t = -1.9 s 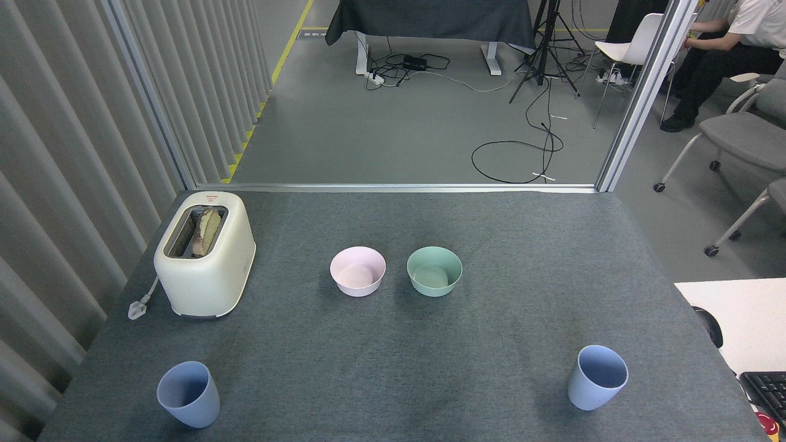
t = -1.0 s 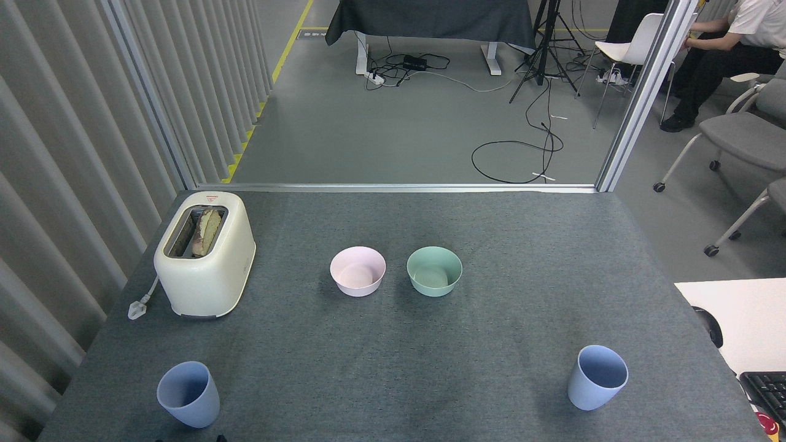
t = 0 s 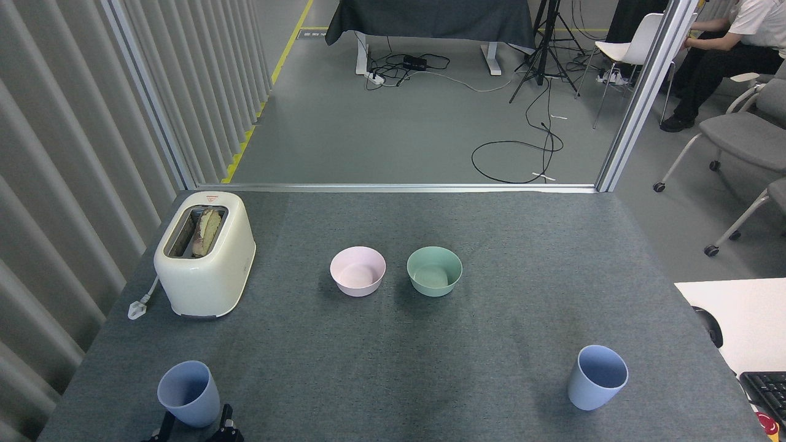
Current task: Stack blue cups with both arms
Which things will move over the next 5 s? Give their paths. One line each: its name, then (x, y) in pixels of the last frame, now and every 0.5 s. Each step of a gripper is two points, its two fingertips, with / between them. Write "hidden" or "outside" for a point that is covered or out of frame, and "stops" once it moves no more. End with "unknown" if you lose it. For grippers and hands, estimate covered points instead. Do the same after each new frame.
blue cup: (188, 394) (190, 391) (190, 390) (190, 390) (187, 380) (312, 370) (371, 382) (375, 388) (368, 392) stops
left gripper: (169, 413)/(228, 406) (169, 407)/(228, 401) (165, 406)/(222, 398) (165, 400)/(222, 392) (169, 390)/(219, 381) (289, 381)/(338, 380) (347, 389)/(394, 396) (351, 393)/(398, 400) (344, 393)/(392, 404) (332, 394)/(385, 414) (316, 416)/(367, 441)

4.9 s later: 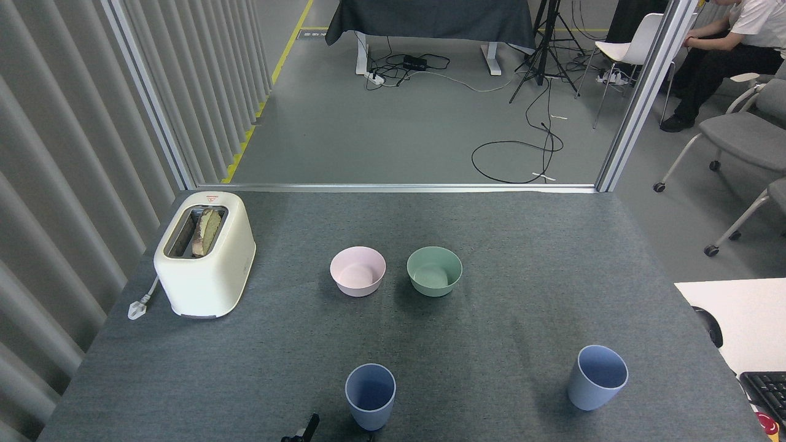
blue cup: (598, 377) (598, 377) (598, 377) (598, 377) (598, 377) (598, 377) (597, 376) (590, 356) (494, 327) (399, 334) (377, 356)
right gripper: outside outside outside (568, 420)/(628, 420) (566, 403)/(625, 402) (565, 394)/(623, 393) (562, 385)/(616, 388) (557, 361)/(609, 369) (465, 335)/(519, 338) (372, 347)/(427, 340) (350, 372)/(406, 360)

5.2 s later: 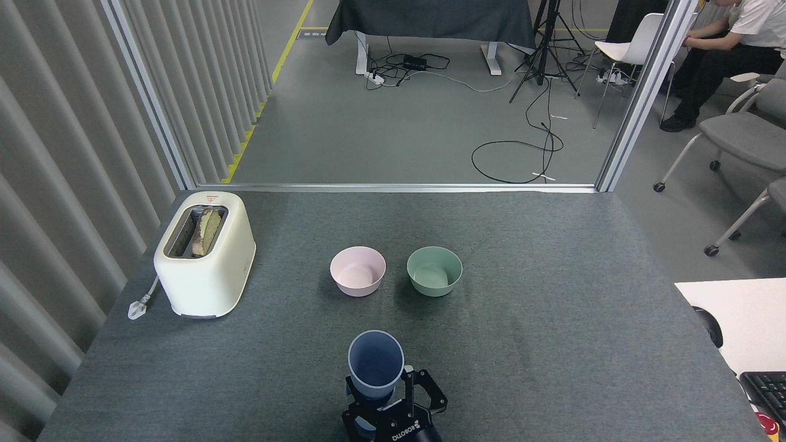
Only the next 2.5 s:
blue cup: (376, 363) (373, 372) (367, 378) stops
right gripper: (349, 379)/(404, 366) (348, 387)/(402, 374) (343, 392)/(398, 362) (381, 352)/(441, 332) (507, 411)/(565, 403) outside

